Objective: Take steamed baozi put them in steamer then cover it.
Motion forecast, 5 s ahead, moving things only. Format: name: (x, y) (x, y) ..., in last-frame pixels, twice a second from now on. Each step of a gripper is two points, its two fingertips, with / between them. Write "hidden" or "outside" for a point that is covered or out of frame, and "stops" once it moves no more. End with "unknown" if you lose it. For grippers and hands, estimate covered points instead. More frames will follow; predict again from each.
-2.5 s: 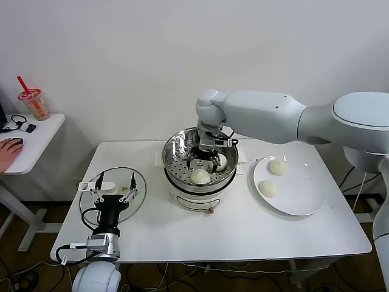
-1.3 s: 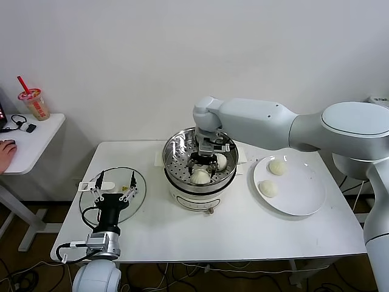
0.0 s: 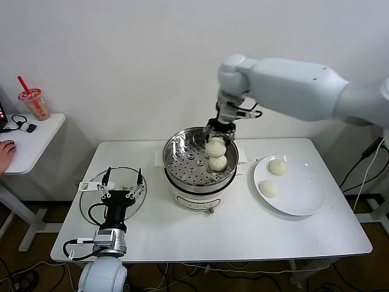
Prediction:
white baozi: (215, 148) (259, 141) (296, 165) (302, 185) (303, 195) (302, 197) (300, 200) stops
right gripper: (206, 142)/(227, 145) (252, 134)/(270, 141) (289, 159)/(306, 168) (294, 178)/(312, 187) (296, 184)/(315, 193) (296, 180)/(316, 190) (296, 176)/(318, 187) (279, 150)/(298, 165) (239, 121)/(250, 141) (218, 128)/(227, 146) (218, 137)/(224, 155)

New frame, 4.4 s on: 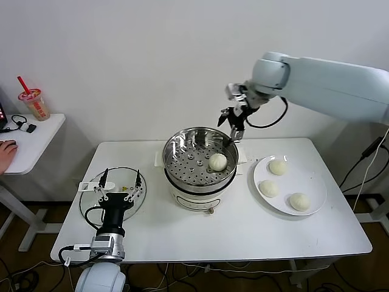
white baozi: (218, 162) (218, 162) (218, 162) (218, 162) (218, 162) (220, 156) (223, 148) (226, 139) (260, 144) (296, 154) (309, 169)
left gripper: (108, 169)/(139, 170) (105, 169)/(136, 170) (103, 170)/(134, 171) (102, 171)/(133, 171) (103, 172)/(134, 172) (104, 172)/(135, 172) (106, 171)/(137, 171) (108, 170)/(139, 171) (110, 170)/(140, 172) (111, 172)/(141, 174) (112, 175)/(143, 177)
right gripper: (218, 126)/(228, 145) (218, 135)/(225, 153) (217, 144)/(221, 162) (217, 151)/(219, 167) (216, 153)/(219, 169) (218, 149)/(220, 164) (222, 140)/(223, 155) (226, 131)/(226, 145) (260, 137)/(259, 151) (296, 147)/(294, 160) (310, 161)/(306, 174)

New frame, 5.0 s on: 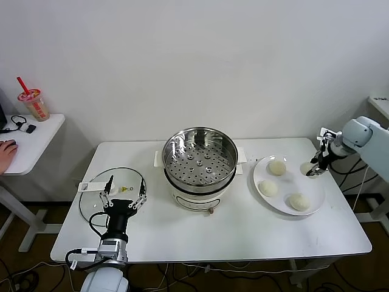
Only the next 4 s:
white baozi: (309, 170) (304, 175) (303, 179) (303, 182) stops
right gripper: (311, 162)/(307, 175) (306, 168)/(301, 180) (305, 170)/(301, 183) (306, 172)/(301, 186) (307, 150)/(298, 165) (307, 124)/(295, 140) (308, 103)/(290, 119) (313, 120)/(289, 130) (313, 152)/(287, 158)

